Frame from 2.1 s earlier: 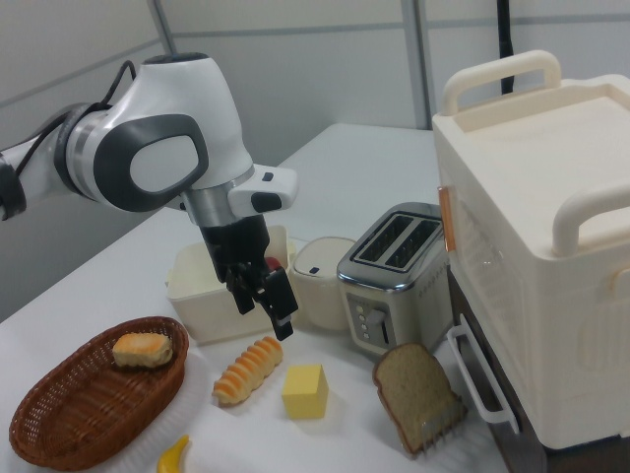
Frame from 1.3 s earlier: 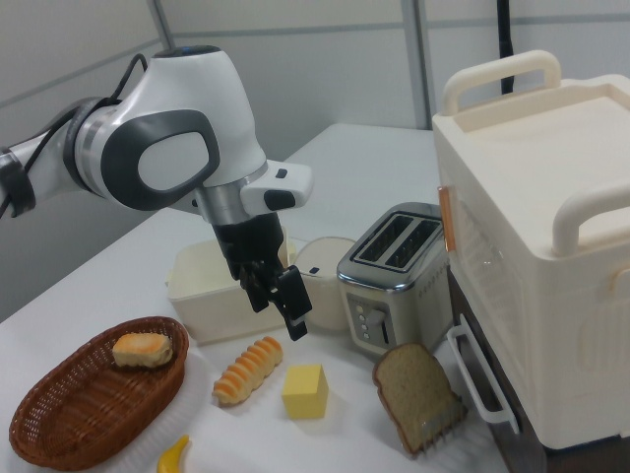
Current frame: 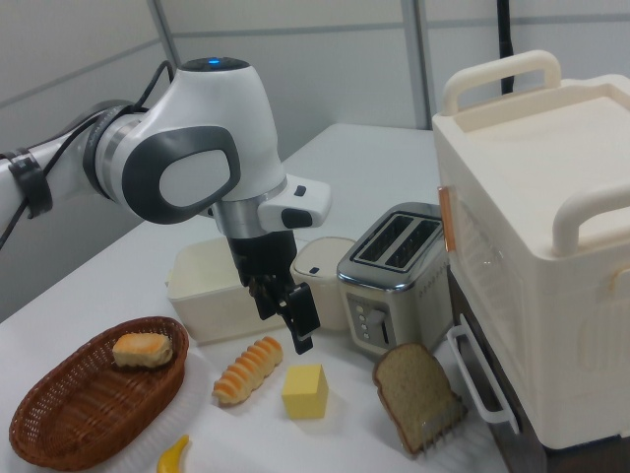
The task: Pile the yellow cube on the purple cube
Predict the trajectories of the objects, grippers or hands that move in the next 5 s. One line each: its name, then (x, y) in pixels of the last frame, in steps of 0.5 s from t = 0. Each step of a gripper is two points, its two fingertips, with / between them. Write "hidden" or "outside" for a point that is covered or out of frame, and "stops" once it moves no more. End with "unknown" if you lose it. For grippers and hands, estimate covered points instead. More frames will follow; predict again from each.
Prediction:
yellow cube: (305, 392) (305, 392) (305, 392) (305, 392) (305, 392) (305, 392) (305, 392) (304, 391) (304, 389) (316, 409) (331, 436)
gripper: (304, 350)/(271, 319) (306, 349)/(268, 324) (319, 366)/(267, 360) (329, 380)/(281, 376) (331, 384)/(283, 383) (326, 392)/(280, 391) (327, 391)/(281, 393) (331, 384)/(287, 385) (318, 385)/(292, 383) (336, 366)/(311, 360) (349, 400)/(326, 380)

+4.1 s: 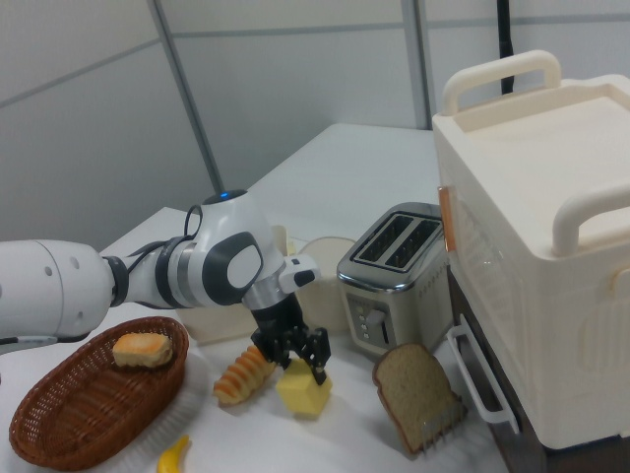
yellow cube: (304, 388) (320, 415) (335, 443) (350, 470) hidden hidden hidden hidden hidden hidden hidden
gripper: (323, 380)/(298, 378) (333, 368)/(308, 358) (357, 415)/(335, 392) outside/(368, 468) outside outside outside outside outside outside outside

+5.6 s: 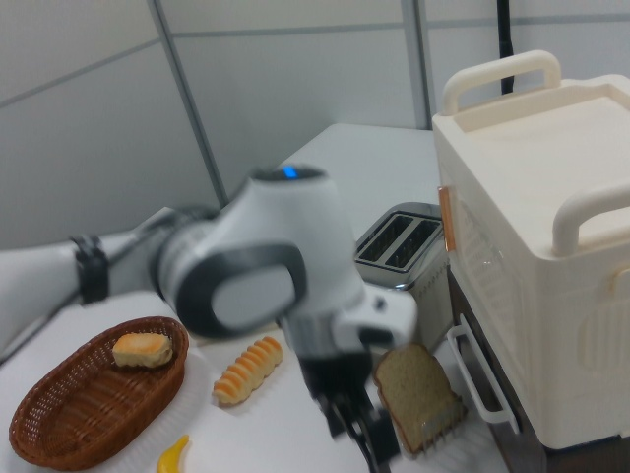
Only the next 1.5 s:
gripper: outside/(344, 438) (309, 354)/(277, 327) (310, 355)/(279, 322) (309, 351)/(275, 318)

